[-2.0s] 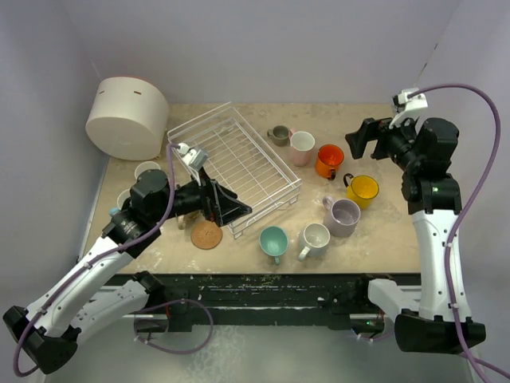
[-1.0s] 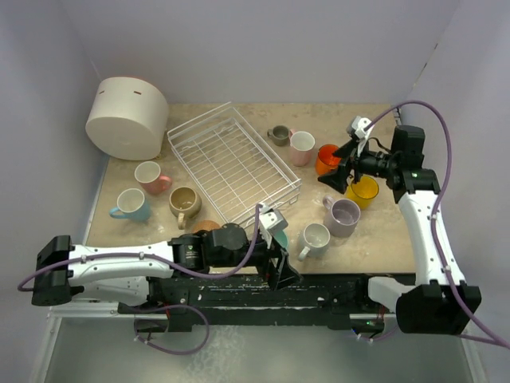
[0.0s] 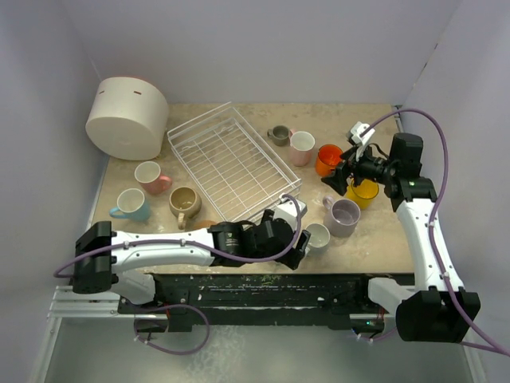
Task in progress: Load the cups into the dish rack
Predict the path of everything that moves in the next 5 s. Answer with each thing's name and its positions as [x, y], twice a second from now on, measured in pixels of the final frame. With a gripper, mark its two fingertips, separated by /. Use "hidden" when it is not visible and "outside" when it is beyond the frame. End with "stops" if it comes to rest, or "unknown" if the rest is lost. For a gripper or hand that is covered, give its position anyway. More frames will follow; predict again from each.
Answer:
teal green cup: hidden hidden hidden hidden hidden [275, 243] [270, 198] [272, 158] [273, 145] [274, 137] [274, 138]
robot's left gripper: [281, 239]/[304, 254] [280, 247]/[289, 251] [280, 240]/[289, 242] [279, 239]/[288, 241] [284, 240]/[284, 241] [284, 244]/[284, 244] [277, 207]/[278, 207] [269, 162]/[269, 162] [270, 145]/[270, 145] [272, 141]/[272, 141] [273, 140]/[274, 143]
robot's right gripper: [322, 178]/[339, 157] [322, 176]/[340, 156] [322, 176]/[340, 156] [322, 176]/[340, 156] [322, 176]/[339, 156] [316, 184]/[330, 163] [313, 195]/[318, 169] [308, 188]/[311, 163] [291, 174]/[292, 152] [275, 164]/[276, 154] [275, 158]/[275, 157]

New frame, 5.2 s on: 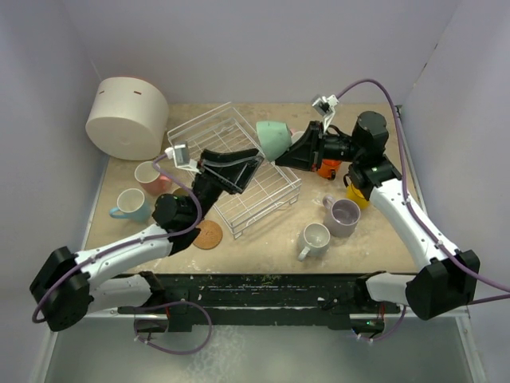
teal green cup: [273, 140] [266, 116] [250, 123] [233, 130] stops
robot's left gripper: [257, 148]/[262, 156] [220, 164]/[243, 173] [185, 177]/[216, 185] [159, 181]/[192, 185] [159, 184]/[192, 189] [159, 184]/[192, 189] [160, 185]/[193, 189] [174, 185]/[205, 193] [206, 201]/[230, 208] [237, 212]/[254, 217] [283, 249]/[303, 264]
robot's right gripper: [275, 159]/[275, 158] [273, 133]/[274, 132] [238, 135]/[239, 134] [235, 146]/[236, 145] [233, 138]/[236, 135] [236, 128]/[240, 125] [231, 130]/[236, 125] [250, 148]/[254, 139] [293, 183]/[296, 173] [295, 187]/[298, 177] [298, 182]/[302, 172]

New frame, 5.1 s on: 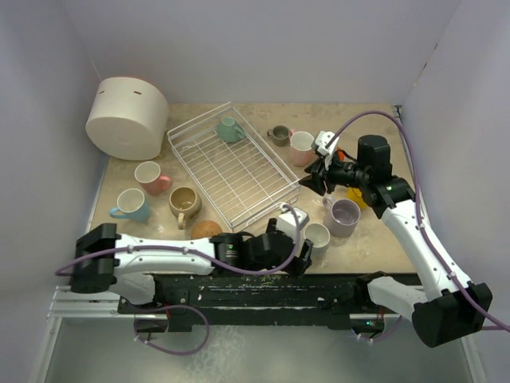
white speckled mug: [315, 240] [315, 240] [315, 240] [313, 241] [304, 245] [295, 249] [289, 234] [283, 211] [277, 188] [275, 173] [275, 162]
robot's left gripper: [289, 246]/[311, 261] [293, 234]/[312, 244] [302, 225]/[316, 233] [305, 227]/[312, 232] [305, 230]/[305, 230] [282, 244]/[282, 244] [280, 219]/[280, 219] [268, 197]/[268, 197] [270, 181]/[270, 182] [264, 167]/[264, 167] [268, 152]/[268, 152]
robot's right gripper: [299, 181]/[304, 170] [314, 168]/[321, 160] [319, 163]/[327, 156] [320, 165]/[328, 158] [319, 166]/[328, 159] [315, 173]/[323, 163] [311, 181]/[317, 167] [306, 197]/[309, 177] [301, 204]/[300, 181] [289, 205]/[287, 185] [278, 188]/[277, 179]

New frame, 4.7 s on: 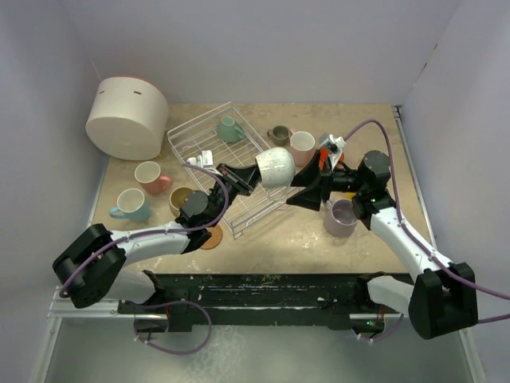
white speckled mug: [275, 169] [276, 158] [273, 155] [276, 155] [272, 150] [251, 141] [234, 143] [231, 145] [234, 145] stops
robot's left gripper: [265, 163]/[265, 163] [268, 151]/[268, 151] [267, 150]/[267, 150] [251, 162]/[254, 163] [219, 169]/[237, 172] [200, 171]/[229, 182] [170, 178]/[202, 189] stops
robot's right gripper: [286, 200]/[286, 183] [274, 187]/[272, 180] [271, 178]/[271, 176] [279, 175]/[279, 174] [280, 170]/[281, 168] [262, 155]/[263, 152] [243, 160]/[245, 158] [246, 160]/[248, 158] [245, 160]/[247, 158] [246, 157]/[251, 152] [246, 144]/[255, 135]

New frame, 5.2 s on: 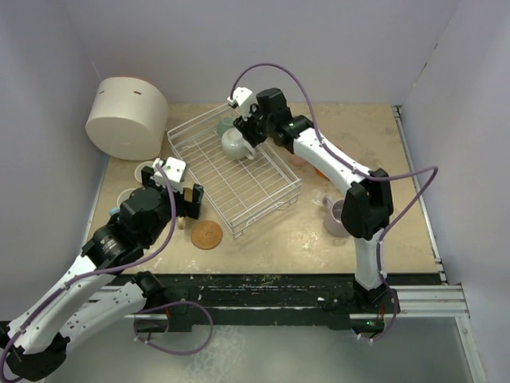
robot's left gripper: [171, 178]/[202, 190] [169, 178]/[201, 190] [170, 179]/[202, 190] [171, 179]/[202, 190] [171, 179]/[202, 191] [179, 182]/[208, 194] [179, 189]/[197, 196] [182, 195]/[193, 197] [194, 197]/[203, 198] [199, 204]/[202, 204] [198, 206]/[198, 206]
robot's right gripper: [244, 138]/[253, 127] [230, 152]/[230, 152] [233, 156]/[233, 156] [238, 153]/[238, 153] [235, 151]/[237, 147] [276, 163]/[278, 157] [288, 171]/[290, 165] stops

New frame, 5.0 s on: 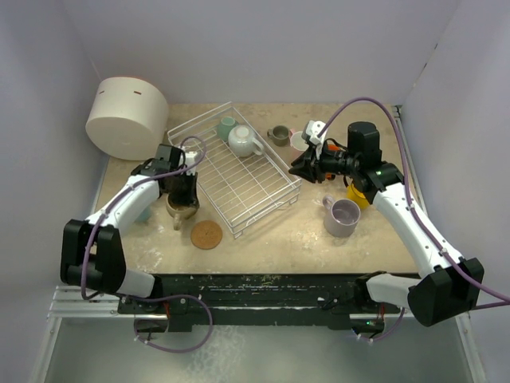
tan glazed mug: [182, 205] [180, 201] [190, 196] [214, 184] [236, 166] [257, 153] [276, 155] [283, 156] stops
robot's left gripper: [198, 206]/[198, 206] [192, 197]/[192, 197] [204, 196]/[204, 196] [213, 180]/[213, 180] [244, 172]/[244, 172] [261, 159]/[261, 160] [282, 165]/[282, 165] [285, 166]/[285, 166] [284, 164]/[284, 164] [286, 167]/[286, 167] [285, 170]/[285, 170]
robot's right gripper: [289, 170]/[291, 165] [288, 172]/[290, 166] [284, 178]/[286, 172] [279, 187]/[280, 179] [279, 196]/[277, 177] [279, 193]/[277, 174] [281, 195]/[277, 175] [282, 194]/[278, 175] [283, 195]/[278, 176] [283, 193]/[278, 176] [281, 186]/[280, 184]

